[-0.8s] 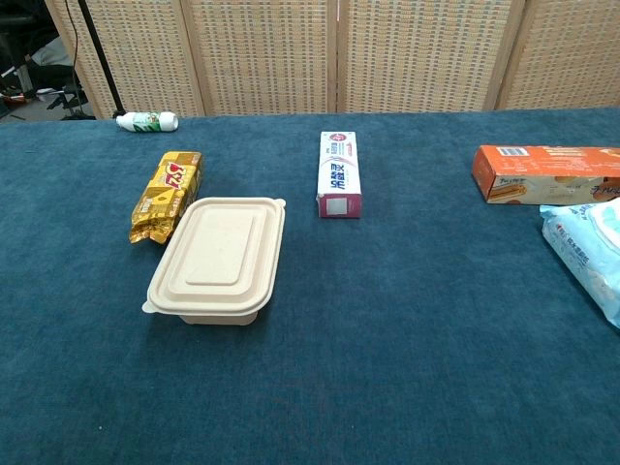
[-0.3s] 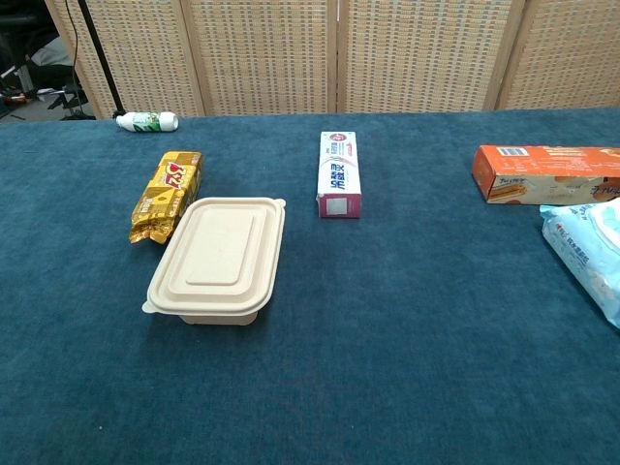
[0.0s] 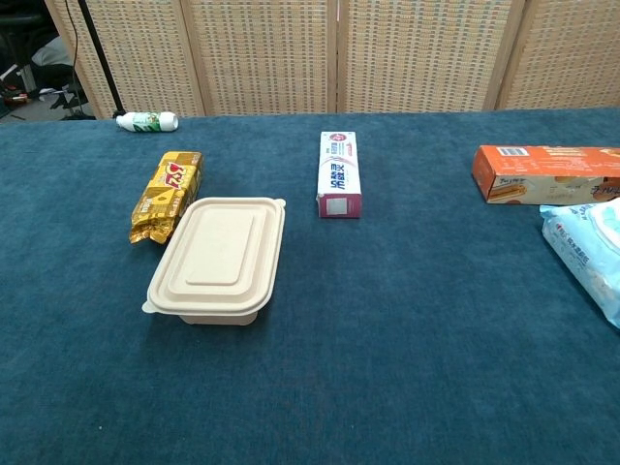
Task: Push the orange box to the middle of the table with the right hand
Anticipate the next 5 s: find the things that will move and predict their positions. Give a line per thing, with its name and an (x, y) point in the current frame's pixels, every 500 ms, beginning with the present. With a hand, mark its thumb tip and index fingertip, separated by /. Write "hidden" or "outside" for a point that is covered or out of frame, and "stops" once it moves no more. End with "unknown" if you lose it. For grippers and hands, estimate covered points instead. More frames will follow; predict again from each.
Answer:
orange biscuit box: (560, 174) (560, 174) (560, 174) (560, 174) (560, 174) (545, 176) (511, 178) (462, 188) (431, 199) (407, 206) (400, 208)
right robot hand: outside outside outside (618, 124)/(609, 110) (618, 132)/(604, 122) (607, 138)/(574, 136) (570, 139)/(530, 139) (517, 139)/(478, 139) (488, 139)/(445, 143) (459, 139)/(416, 144) (441, 135)/(398, 139)

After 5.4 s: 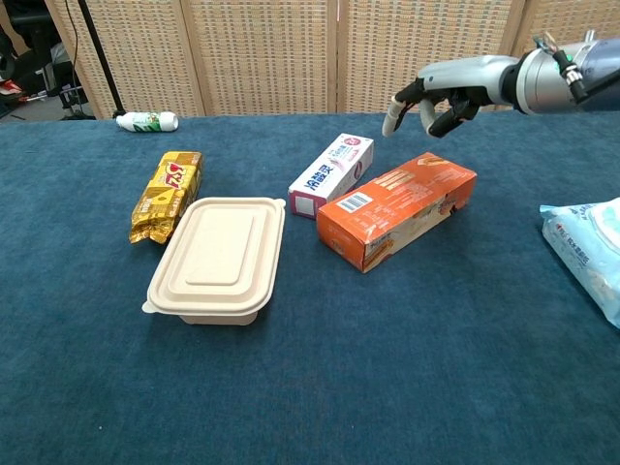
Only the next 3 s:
orange biscuit box: (397, 209) (397, 209) (397, 210) (398, 227) (404, 245) (405, 266) (404, 275)
right robot hand: (429, 132)/(386, 134) (431, 144)/(395, 147) (440, 164)/(414, 162) (432, 171)/(406, 183) (442, 182)/(417, 206) (457, 197)/(429, 229) (495, 137)/(450, 116)

